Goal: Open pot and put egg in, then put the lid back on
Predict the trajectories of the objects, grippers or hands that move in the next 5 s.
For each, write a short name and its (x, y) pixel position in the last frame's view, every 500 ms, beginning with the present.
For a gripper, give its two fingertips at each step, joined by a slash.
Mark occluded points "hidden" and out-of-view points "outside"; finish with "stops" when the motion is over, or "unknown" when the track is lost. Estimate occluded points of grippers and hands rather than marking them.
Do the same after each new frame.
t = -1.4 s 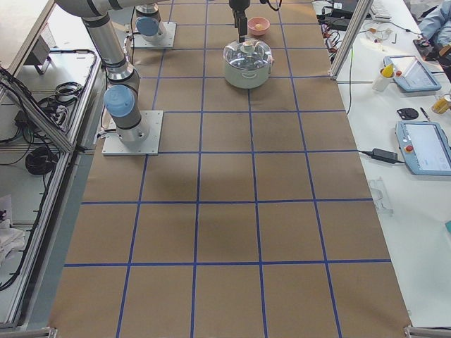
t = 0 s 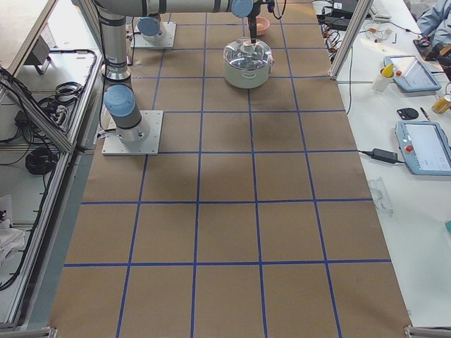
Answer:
glass pot lid: (247, 53) (248, 52) (248, 52) (248, 52) (256, 68) (262, 84) (262, 92) (262, 99) stops
robot's left gripper: outside (257, 5)/(256, 11) (258, 13)/(258, 18) (258, 19)/(258, 24) (258, 22)/(258, 27) (258, 23)/(258, 28) (258, 25)/(258, 30) (258, 27)/(258, 30) (259, 23)/(259, 27) (258, 16)/(259, 19) (258, 9)/(259, 13)
robot's right gripper: (251, 32)/(251, 44) (250, 38)/(250, 50) (250, 43)/(250, 51) (251, 42)/(250, 48) (260, 49)/(260, 55) (266, 76)/(267, 84) (266, 89)/(268, 96) stops

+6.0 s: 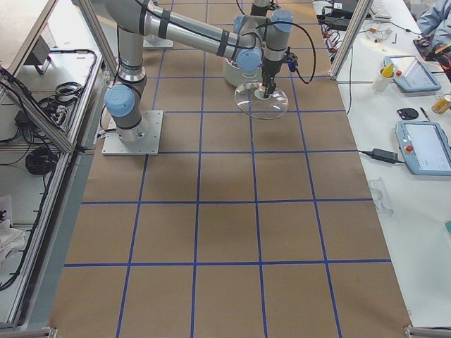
glass pot lid: (261, 100) (261, 100) (261, 100) (262, 89) (256, 71) (247, 51) (245, 45) (247, 49) stops
robot's left gripper: (253, 37)/(253, 41) (252, 46)/(253, 51) (254, 38)/(255, 47) (258, 21)/(260, 30) outside/(261, 5) outside outside outside stops
robot's right gripper: (264, 89)/(266, 97) (264, 89)/(266, 97) (264, 89)/(266, 97) (265, 79)/(267, 87) (259, 53)/(260, 60) (248, 32)/(248, 38) (247, 38)/(248, 44) (248, 39)/(249, 46) stops

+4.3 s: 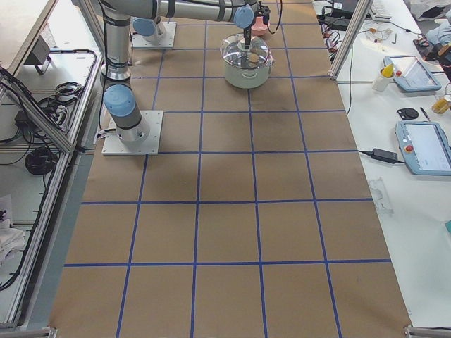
robot's right gripper: (247, 41)/(247, 48) (248, 42)/(248, 49) (250, 42)/(250, 49) (251, 44)/(251, 51) (251, 45)/(252, 51) (257, 37)/(259, 49) (256, 39)/(259, 51) (251, 40)/(255, 52) stops

